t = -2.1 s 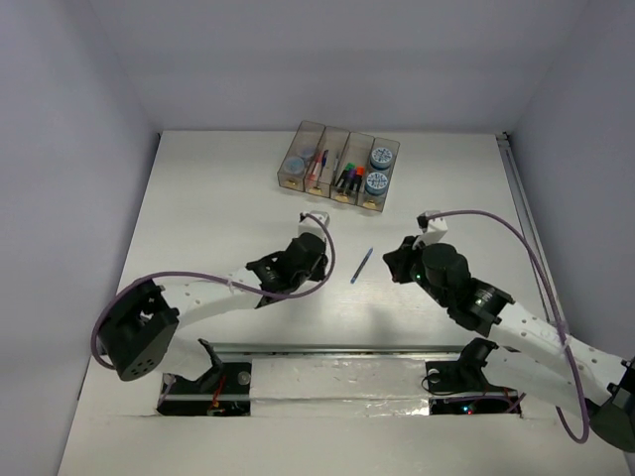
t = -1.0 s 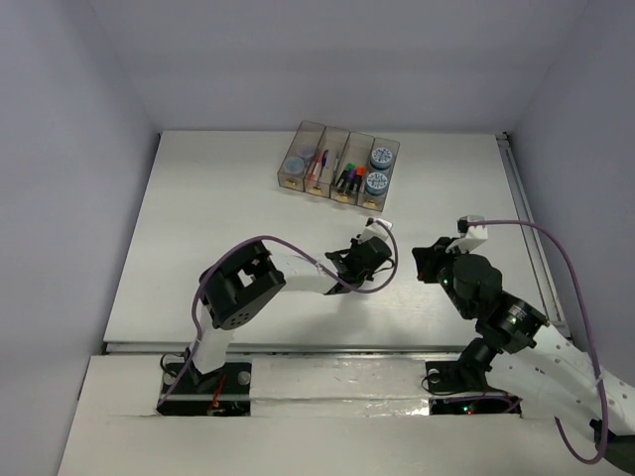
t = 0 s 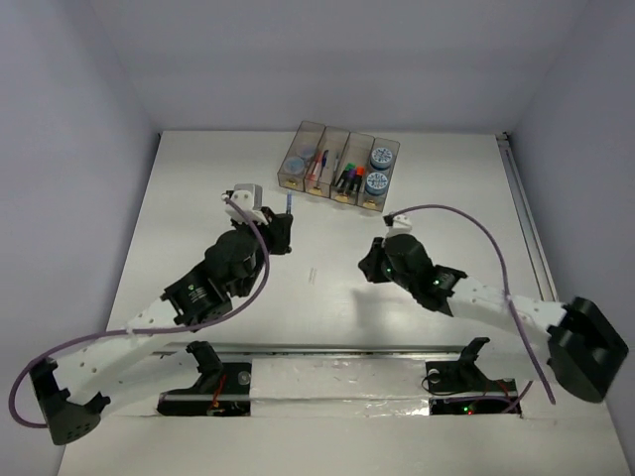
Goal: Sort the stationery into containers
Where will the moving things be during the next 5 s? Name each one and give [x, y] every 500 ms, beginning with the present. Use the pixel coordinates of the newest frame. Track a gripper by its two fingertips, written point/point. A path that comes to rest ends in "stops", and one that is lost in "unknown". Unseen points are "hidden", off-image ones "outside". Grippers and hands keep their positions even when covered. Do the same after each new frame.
blue pen: [288, 222] [277, 237] [275, 240] [274, 240] [274, 240] [274, 240] [274, 240] [278, 242] [297, 249] [308, 250] [317, 250]
clear pen cap: [313, 275] hidden hidden hidden hidden hidden hidden hidden hidden hidden [331, 200]
robot's left gripper: [286, 215]/[290, 215] [275, 233]/[279, 233] [273, 234]/[277, 234] [273, 234]/[276, 234] [274, 234]/[277, 234] [274, 234]/[277, 235] [274, 234]/[277, 234] [274, 234]/[277, 234] [295, 241]/[298, 242] [309, 243]/[312, 243] [318, 243]/[321, 244]
robot's right gripper: [359, 262]/[359, 262] [305, 265]/[321, 263] [310, 268]/[321, 265] [312, 269]/[320, 267] [311, 275]/[325, 273] [309, 277]/[321, 275] [306, 273]/[316, 271] [314, 268]/[315, 268] [331, 207]/[332, 207] [343, 201]/[344, 201] [332, 194]/[333, 194]

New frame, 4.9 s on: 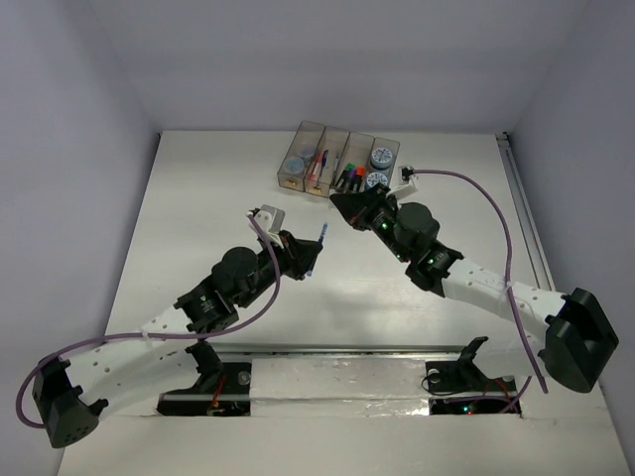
blue pen: [317, 250] [317, 250] [315, 248] [314, 246] [313, 245] [313, 245] [312, 245] [304, 239] stops
clear pen cap: [331, 199] [327, 200] [325, 205] [322, 208] [320, 210] [320, 211] [319, 212] [309, 207] [310, 206] hidden hidden
robot's left gripper: [318, 243]/[320, 244] [318, 243]/[321, 243] [315, 240]/[318, 241] [314, 239]/[317, 240] [312, 238]/[315, 239] [312, 238]/[315, 239] [311, 238]/[314, 239] [303, 232]/[306, 232] [304, 231]/[307, 231] stops
robot's right gripper: [333, 194]/[334, 194] [329, 196]/[330, 196] [328, 197]/[329, 197] [324, 200]/[325, 200] [321, 201]/[322, 202] [322, 203]/[323, 204] [320, 206]/[321, 206] [317, 213]/[317, 213] [315, 212]/[328, 212] [306, 197]/[329, 196] [307, 200]/[324, 199]

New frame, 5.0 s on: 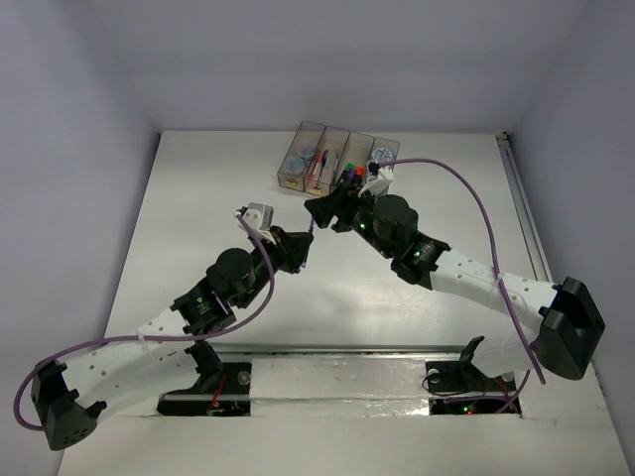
blue pen: [309, 240] [309, 240] [310, 241] [313, 239] [316, 236] [319, 233] [316, 235] [296, 260] hidden hidden [271, 232]
robot's left gripper: [308, 233]/[311, 234] [309, 233]/[312, 234] [308, 233]/[311, 234] [313, 230]/[316, 231] [317, 227]/[320, 228] [320, 225]/[323, 226] [316, 224]/[318, 225] [309, 225]/[311, 226] [300, 230]/[302, 231] [271, 214]/[274, 213] [250, 226]/[252, 226]
robot's right gripper: [307, 200]/[324, 199] [310, 198]/[320, 197] [311, 199]/[314, 199] [319, 201]/[321, 201] [325, 198]/[327, 199] [328, 196]/[329, 197] [328, 199]/[330, 200] [328, 201]/[330, 202] [337, 209]/[339, 210] [360, 227]/[363, 228] [361, 239]/[364, 239]

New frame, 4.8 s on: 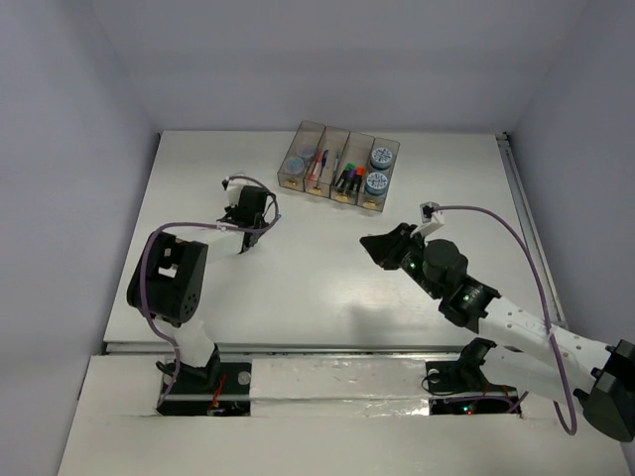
blue pen: [268, 231] [276, 234] [289, 238] [316, 244] [335, 247] [335, 243] [296, 255] [297, 255] hidden [310, 248] [322, 240]
clear pen cap: [368, 236] [366, 238] [365, 240] [375, 238] [381, 237] [380, 238] [372, 248] [375, 248] [378, 247] [376, 248] [389, 250]
robot's left gripper: [251, 222]/[253, 221] [249, 237]/[251, 236] [275, 243]/[277, 242] [300, 231]/[316, 232] [326, 238]/[341, 242] [335, 237]/[337, 237] [290, 248]/[299, 241] [289, 245]/[291, 245] [293, 270]/[295, 269] [310, 257]/[312, 256] [306, 212]/[320, 217]
robot's right gripper: [362, 237]/[365, 237] [359, 241]/[362, 241] [358, 242]/[361, 242] [367, 239]/[369, 239] [373, 239]/[376, 239] [372, 240]/[375, 240] [364, 251]/[367, 250] [365, 252]/[368, 251] [368, 250]/[371, 250] [366, 252]/[369, 251] [372, 249]/[374, 249]

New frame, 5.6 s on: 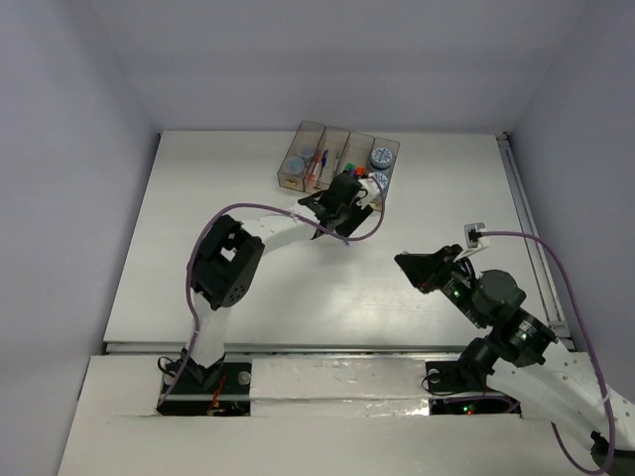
blue pen: [336, 230] [310, 244] [284, 258] [289, 241] [293, 219] hidden hidden hidden hidden hidden [301, 214]
clear pen cap: [405, 253] [402, 256] [397, 260] [392, 259] [386, 259] [387, 258] [390, 258] [389, 258] [389, 257] [391, 254] [385, 253]
robot's left gripper: [336, 210]/[349, 223] [322, 208]/[324, 209] [272, 230]/[275, 230] [270, 276]/[272, 275] [278, 224]/[289, 222] [281, 199]/[292, 203] [283, 182]/[294, 187] [284, 187]/[295, 193] [286, 190]/[295, 196] [287, 202]/[299, 209] [300, 208]/[302, 209]
robot's right gripper: [394, 256]/[397, 255] [395, 259]/[397, 259] [386, 264]/[388, 263] [384, 265]/[386, 264] [377, 263]/[380, 262] [384, 261]/[387, 260] [382, 262]/[384, 261] [379, 263]/[382, 262] [381, 260]/[383, 259] stops

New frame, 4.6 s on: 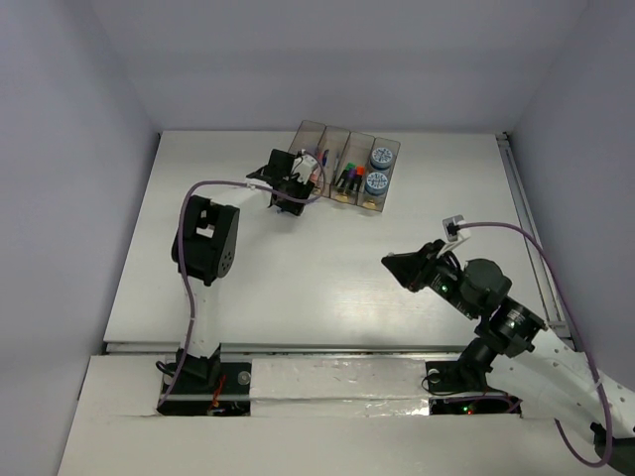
blue pen: hidden [303, 217] [312, 235] [321, 229] [327, 228] stops
clear pen cap: [391, 254] [383, 252] [375, 244] [353, 209] hidden hidden hidden hidden hidden hidden hidden
robot's left gripper: [290, 204]/[303, 211] [299, 209]/[301, 210] [306, 236]/[309, 237] [321, 221]/[323, 222] [326, 223]/[328, 223] stops
robot's right gripper: [381, 258]/[384, 257] [377, 256]/[380, 255] [369, 249]/[371, 248] [347, 205]/[350, 206] [339, 183]/[342, 184] [335, 178]/[338, 179] [331, 180]/[334, 181] [331, 181]/[334, 181] [330, 185]/[332, 185] stops

